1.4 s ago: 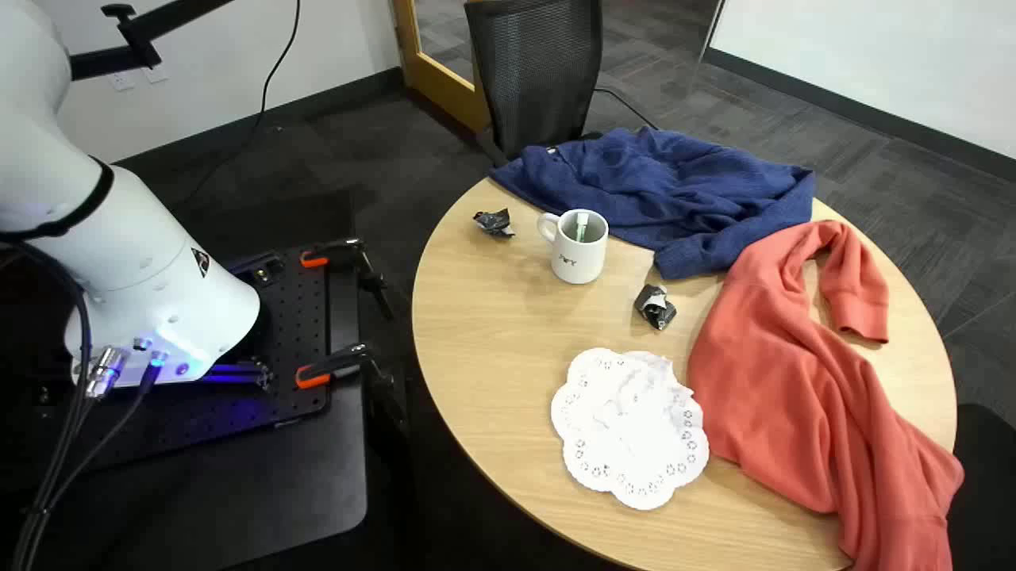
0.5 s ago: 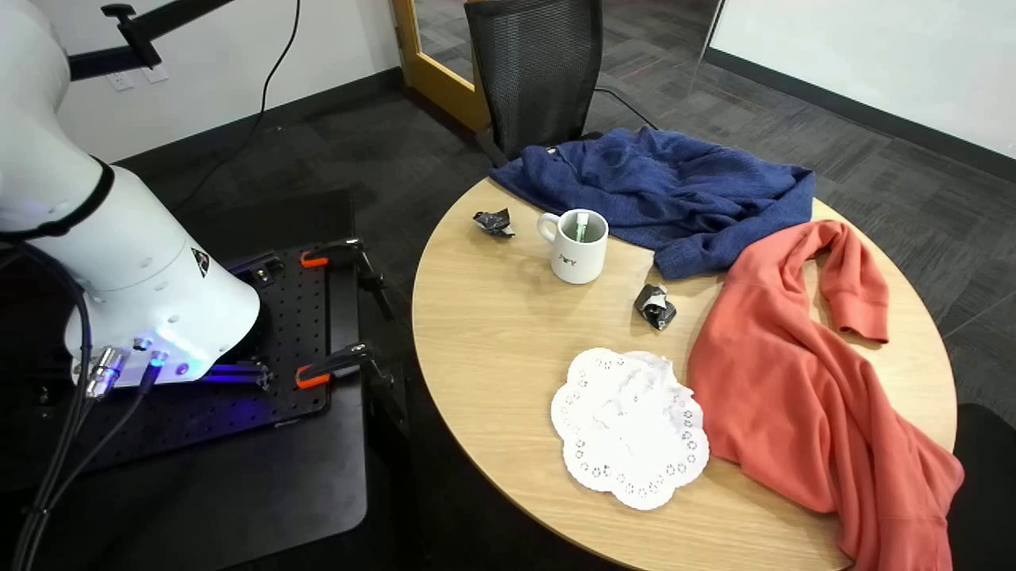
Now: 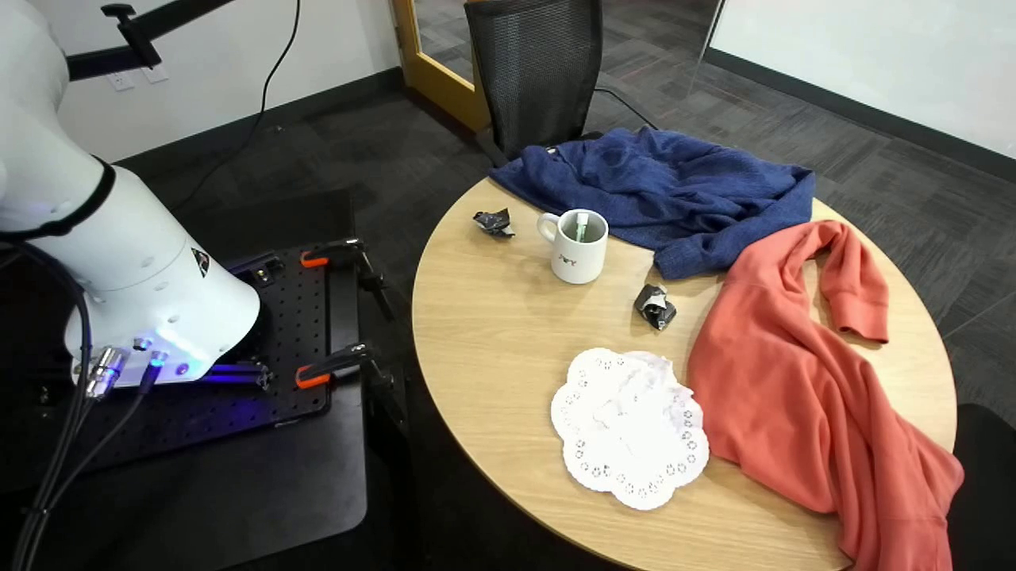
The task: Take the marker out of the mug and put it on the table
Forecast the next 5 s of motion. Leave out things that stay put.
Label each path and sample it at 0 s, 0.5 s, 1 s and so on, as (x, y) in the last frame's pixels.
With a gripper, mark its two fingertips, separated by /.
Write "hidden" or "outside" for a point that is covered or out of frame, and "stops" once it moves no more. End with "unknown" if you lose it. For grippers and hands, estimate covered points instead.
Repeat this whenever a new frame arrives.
gripper: outside (471, 25)/(421, 18) (472, 27)/(422, 20) (524, 60)/(472, 49) (546, 106)/(491, 94) (557, 129)/(502, 119) (563, 129)/(508, 121) (593, 164)/(535, 161) (603, 184)/(549, 185) (601, 199)/(550, 200) (594, 210)/(570, 211)

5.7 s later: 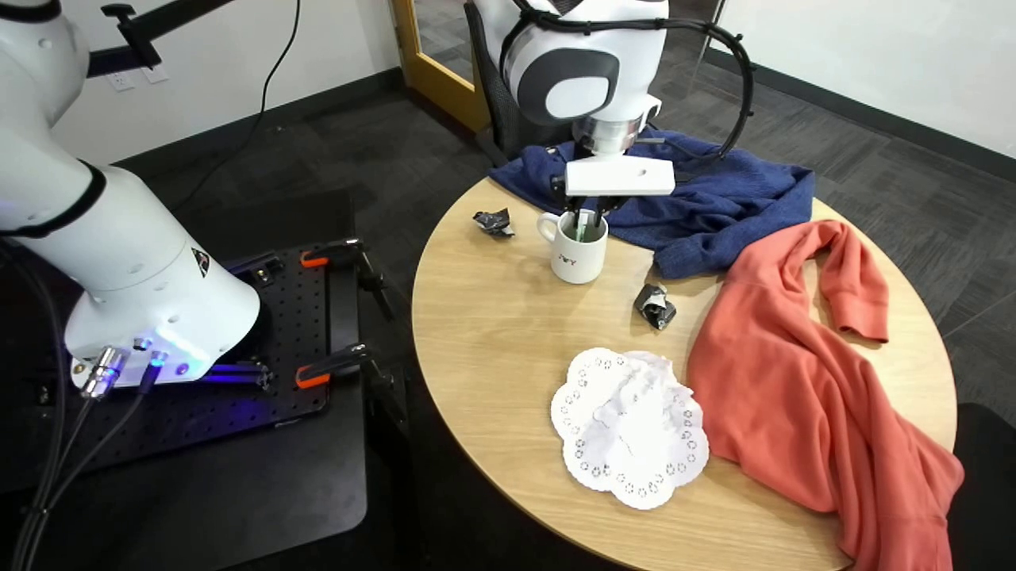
green and white marker: (579, 241) (579, 241) (579, 241) (581, 238) (587, 234) (603, 214) (605, 189) (563, 216) (520, 242) (491, 263) (486, 272)
gripper: (596, 223)/(577, 224) (597, 228)/(579, 229) (594, 229)/(576, 230) (589, 228)/(579, 228) (597, 222)/(586, 222) (614, 196)/(603, 196) (619, 157)/(605, 157) (578, 183)/(565, 180) (523, 229)/(511, 225) (508, 237)/(497, 233) (493, 251)/(483, 247)

